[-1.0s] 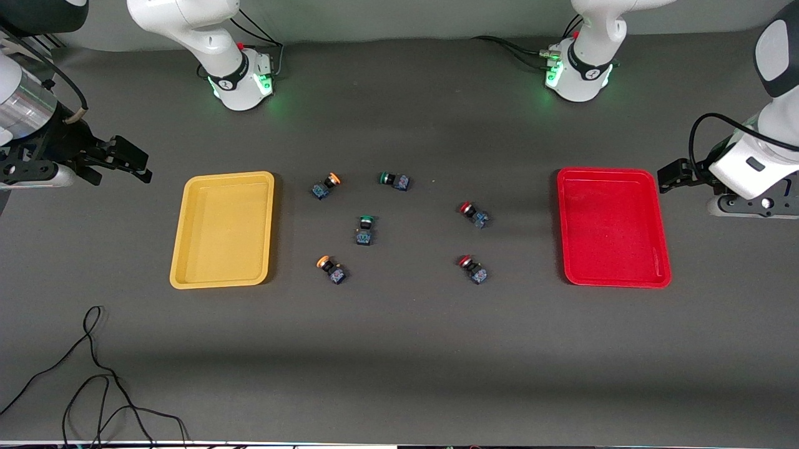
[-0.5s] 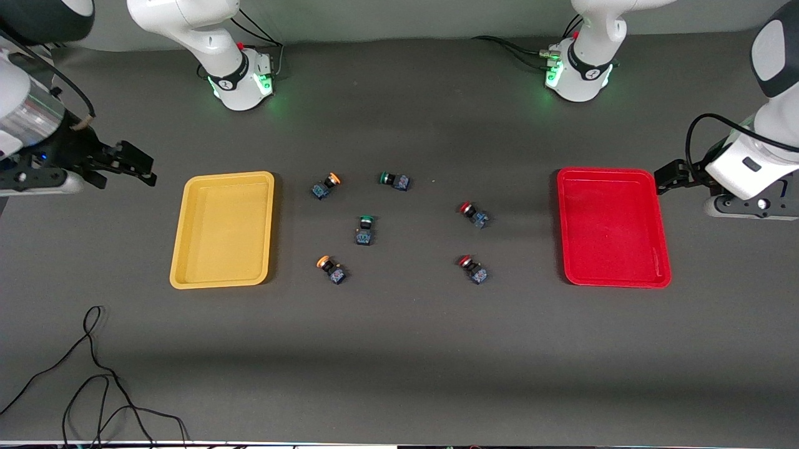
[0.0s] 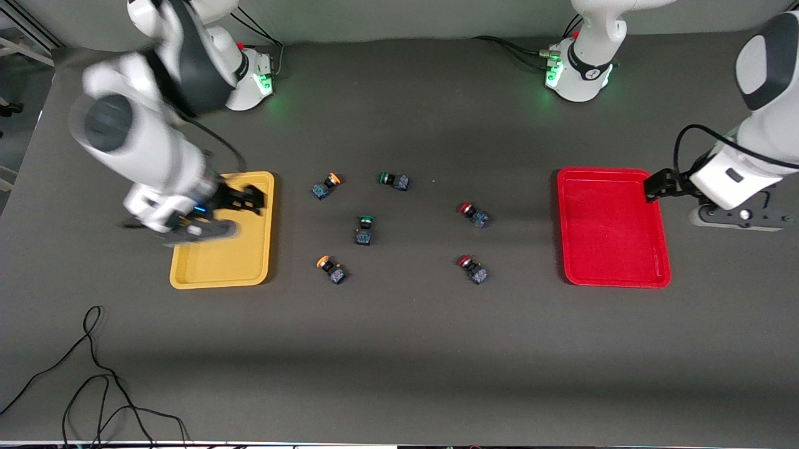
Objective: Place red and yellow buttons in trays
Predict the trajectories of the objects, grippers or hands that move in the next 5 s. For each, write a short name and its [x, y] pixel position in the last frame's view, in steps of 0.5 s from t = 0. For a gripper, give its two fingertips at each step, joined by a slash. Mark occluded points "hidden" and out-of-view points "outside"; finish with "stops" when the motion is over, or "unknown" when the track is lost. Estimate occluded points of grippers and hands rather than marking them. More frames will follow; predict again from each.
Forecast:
yellow-capped push button: [331, 268] [331, 268] hidden hidden hidden [253, 273] [240, 260] [229, 249] stops
red-capped push button: [473, 215] [473, 215] [473, 215] [480, 211] [490, 207] [499, 202] [577, 188] [642, 179] [620, 188] [613, 194] [607, 201]
robot's left gripper: [648, 199]/[697, 202] [579, 202]/[623, 206] [486, 216]/[523, 210] [466, 226]/[497, 217] [469, 221]/[491, 213] [487, 215]/[498, 211] [606, 190]/[620, 188] [629, 186]/[643, 185] [613, 191]/[625, 191] [600, 201]/[611, 201] [601, 201]/[634, 199]
robot's right gripper: [215, 218]/[257, 212] [286, 260]/[322, 252] [310, 278]/[342, 270] [316, 279]/[340, 273] [315, 282]/[331, 278] [268, 278]/[283, 275] [223, 254]/[238, 253] [219, 251]/[234, 250] [218, 252]/[236, 252] [225, 244]/[258, 246] [244, 228]/[278, 233]

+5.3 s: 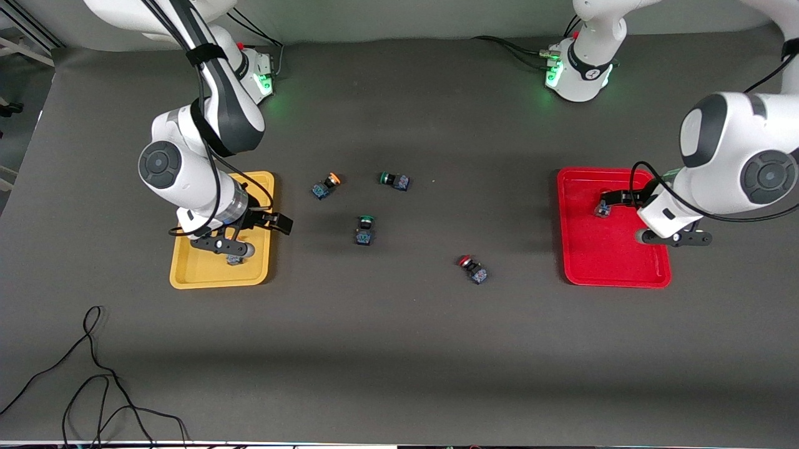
yellow-capped push button: [326, 186] [326, 186] [326, 186] [326, 186] [325, 186] [325, 187] [282, 200] [240, 213] [229, 215] stops
red-capped push button: [473, 268] [473, 268] [473, 268] [473, 268] [472, 266] [471, 264] [547, 254] [624, 243] [629, 242] [611, 244] [595, 246]
robot's left gripper: [611, 202]/[650, 203] [561, 233]/[604, 231] [485, 262]/[523, 251] [472, 283]/[503, 271] [469, 280]/[493, 270] [468, 272]/[481, 266] [531, 246]/[548, 242] [636, 241]/[654, 241] [606, 245]/[622, 246] [589, 242]/[616, 245] [605, 223]/[647, 225]
robot's right gripper: [254, 226]/[287, 231] [289, 217]/[319, 228] [299, 200]/[323, 218] [310, 181]/[332, 200] [308, 184]/[324, 198] [312, 191]/[321, 199] [226, 209]/[238, 214] [204, 209]/[223, 215] [151, 218]/[183, 227] [86, 190]/[132, 186] [86, 189]/[133, 181]

